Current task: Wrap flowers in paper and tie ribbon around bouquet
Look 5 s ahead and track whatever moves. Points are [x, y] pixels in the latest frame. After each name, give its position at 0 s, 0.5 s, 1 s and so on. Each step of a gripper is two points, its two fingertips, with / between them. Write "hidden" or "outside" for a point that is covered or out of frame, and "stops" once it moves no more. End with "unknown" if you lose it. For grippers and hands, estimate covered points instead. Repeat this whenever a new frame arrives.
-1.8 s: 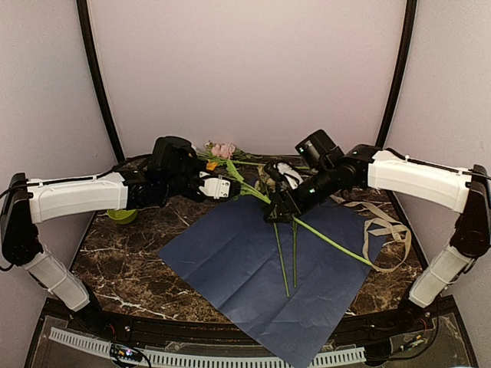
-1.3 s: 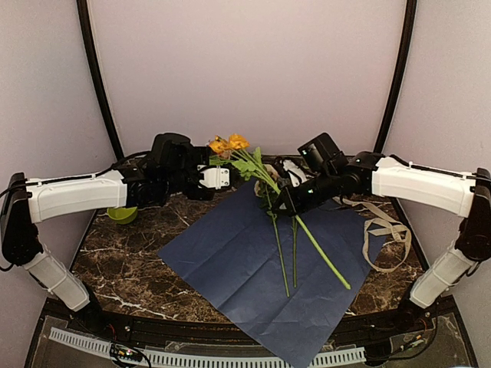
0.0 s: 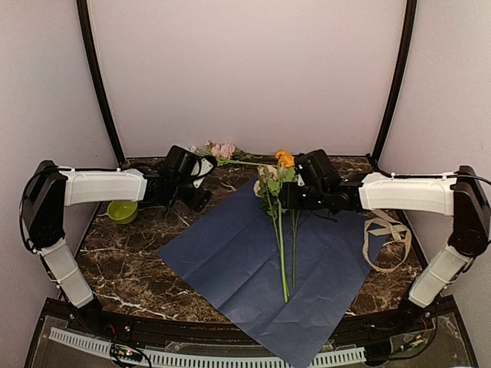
white flower stem: [235, 159] [235, 159] [235, 159] [233, 158] [217, 153] [202, 140] [189, 123] [210, 144] [236, 169] [262, 194] [280, 218]
robot's left gripper: [190, 183]/[208, 198] [197, 148]/[210, 165] [208, 151]/[216, 169] [211, 157]/[213, 160] [201, 158]/[201, 158] [182, 117]/[182, 117] [173, 105]/[173, 105] [189, 119]/[190, 120] [219, 149]/[219, 149] [215, 137]/[224, 163] [203, 134]/[215, 158]
robot's right gripper: [280, 195]/[298, 196] [290, 186]/[307, 186] [286, 196]/[303, 195] [287, 200]/[303, 198] [289, 196]/[305, 194] [306, 164]/[324, 165] [297, 161]/[310, 159] [254, 175]/[267, 170] [224, 203]/[235, 202] [247, 199]/[248, 199] [277, 217]/[278, 217]

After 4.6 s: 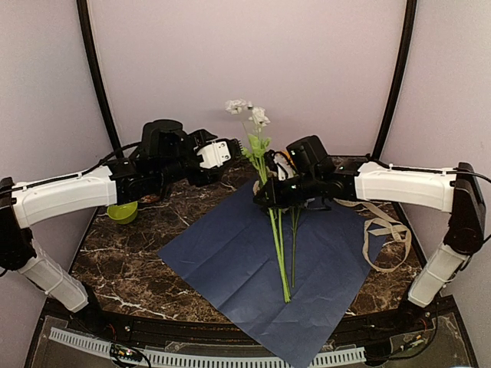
white flower stem: [265, 198] [282, 221] [283, 222] stops
robot's left gripper: [214, 138]/[225, 166] [202, 135]/[215, 158] [206, 135]/[218, 155] [219, 146]/[230, 162] [217, 142]/[231, 157] [221, 147]/[231, 159] [222, 149]/[223, 149] [215, 153]/[222, 158] [210, 155]/[219, 162] [219, 142]/[230, 154] [227, 150]/[234, 161]
robot's right gripper: [256, 200]/[257, 200] [278, 218]/[279, 218] [279, 208]/[294, 211] [280, 190]/[297, 191] [283, 197]/[300, 196] [284, 191]/[300, 190] [288, 194]/[304, 191] [297, 150]/[314, 150] [314, 148]/[326, 152] [307, 150]/[314, 158] [290, 148]/[293, 154]

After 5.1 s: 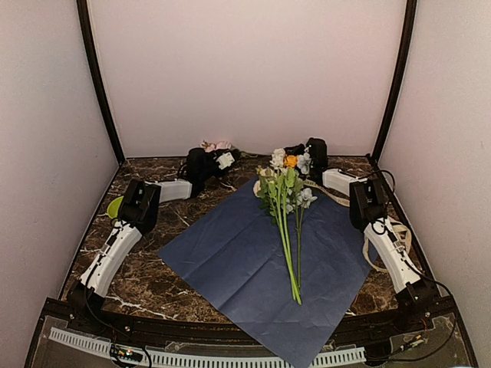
pink flower stem: [242, 153] [241, 153] [241, 153] [241, 153] [241, 153] [240, 153] [238, 153] [232, 152] [222, 142] [209, 124] [196, 142]
robot's left gripper: [227, 150]/[232, 160] [215, 146]/[222, 158] [225, 154]/[225, 155] [211, 151]/[211, 151] [220, 148]/[228, 158] [223, 149]/[228, 158] [222, 152]/[223, 153] [213, 149]/[213, 149] [206, 139]/[206, 139] [197, 104]/[197, 104] [167, 59]/[168, 59]
robot's right gripper: [286, 150]/[287, 152] [278, 156]/[278, 156] [279, 157]/[279, 157] [284, 147]/[284, 147] [287, 146]/[287, 146] [287, 144]/[287, 144] [288, 145]/[288, 146] [291, 147]/[291, 147] [297, 143]/[297, 143] [301, 120]/[301, 120] [253, 128]/[258, 128]

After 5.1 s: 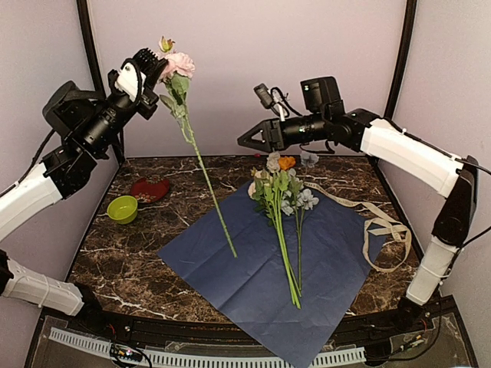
pink flower stem: [194, 144] [219, 160] [245, 176] [266, 192] [271, 209] [275, 225] stops
robot's left gripper: [166, 62]/[166, 62] [202, 122]/[203, 122] [224, 134]/[224, 134] [213, 135]/[242, 164] [187, 213]/[212, 231] [179, 227]/[204, 243] [188, 224]/[211, 238] [170, 216]/[193, 224] [157, 227]/[182, 231] [160, 246]/[185, 244] [183, 249]/[198, 246]
robot's right gripper: [239, 142]/[246, 139] [217, 195]/[225, 188] [234, 203]/[242, 199] [264, 189]/[264, 189] [280, 211]/[281, 211] [288, 194]/[304, 196] [331, 228]/[343, 230] [311, 215]/[321, 216] [306, 217]/[316, 218] [308, 221]/[318, 222] [308, 222]/[319, 222]

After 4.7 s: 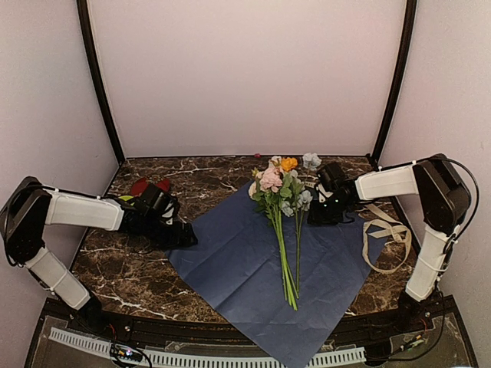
orange flower stem: [283, 232] [283, 232] [263, 231] [253, 232] [248, 233] [248, 233] [248, 226] [249, 212] [249, 205] stops
white flower stem: [280, 231] [280, 231] [259, 230] [249, 232] [244, 233] [244, 233] [245, 227] [246, 213] [246, 205] stops
pink flower stem: [275, 227] [275, 227] [254, 226] [244, 229] [240, 230] [239, 231] [240, 224] [241, 210] [242, 202] stops
peach rose stem: [274, 233] [274, 233] [251, 231] [242, 233] [237, 234] [237, 234] [238, 228] [240, 216] [241, 209] stops
pale blue flower stem: [298, 220] [298, 220] [280, 220] [272, 222] [268, 222] [268, 222] [266, 215] [265, 202] [265, 195] stops
blue wrapping paper: [276, 264] [278, 264] [257, 264] [249, 265] [245, 266] [244, 266] [244, 258] [245, 243] [245, 237] stops
robot's left gripper: [175, 246]/[197, 242] [187, 250]/[188, 250] [167, 238]/[167, 238] [153, 246]/[153, 246] [151, 242]/[151, 242] [151, 243]/[151, 243] [152, 244]/[152, 244] [161, 238]/[162, 238] [152, 230]/[169, 228] [202, 232]/[213, 256] [230, 289]/[223, 318]
robot's right gripper: [308, 221]/[318, 222] [309, 221]/[319, 222] [323, 205]/[333, 206] [347, 202]/[361, 204] [331, 238]/[348, 244] [327, 273]/[343, 289] [309, 249]/[318, 266] [314, 229]/[317, 233] [322, 222]/[333, 232] [289, 229]/[302, 229] [275, 260]/[287, 257]

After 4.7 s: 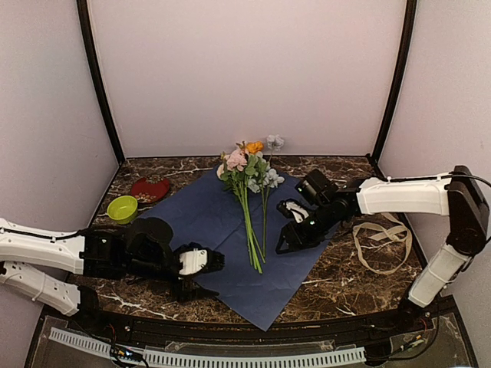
blue wrapping paper: [244, 238] [243, 235] [243, 232] [242, 230] [242, 229] stops
robot's left gripper: [217, 265]/[218, 296] [232, 288]/[226, 314] [233, 283]/[230, 299] [231, 286]/[231, 286] [229, 281]/[229, 282] [231, 281]/[231, 281] [226, 264]/[225, 294] [229, 270]/[229, 299] [225, 259]/[231, 279] [224, 264]/[227, 268] [224, 265]/[224, 266]
robot's right gripper: [278, 251]/[290, 249] [271, 262]/[283, 260] [271, 266]/[283, 263] [271, 269]/[282, 265] [275, 272]/[276, 253] [276, 290]/[276, 287] [278, 284]/[277, 283] [276, 264]/[276, 264] [276, 250]/[276, 250] [274, 246]/[274, 246] [285, 256]/[289, 250]

